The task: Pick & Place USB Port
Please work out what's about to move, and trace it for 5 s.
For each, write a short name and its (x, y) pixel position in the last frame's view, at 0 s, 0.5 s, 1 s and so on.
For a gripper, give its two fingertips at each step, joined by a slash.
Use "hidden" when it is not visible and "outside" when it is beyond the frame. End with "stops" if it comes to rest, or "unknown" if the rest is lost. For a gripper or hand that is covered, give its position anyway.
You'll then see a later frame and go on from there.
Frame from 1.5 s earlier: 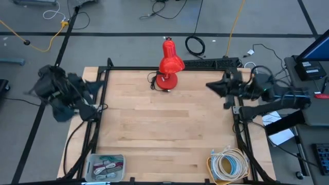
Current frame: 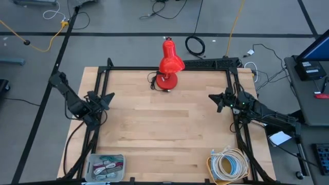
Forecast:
robot's left gripper: (115, 94)/(115, 94) (114, 93)/(114, 93) (114, 93)/(115, 93) (114, 93)/(115, 93) (121, 104)/(121, 104) (124, 109)/(124, 109) (121, 99)/(121, 100) (133, 109)/(133, 109) (131, 101)/(131, 102) stops

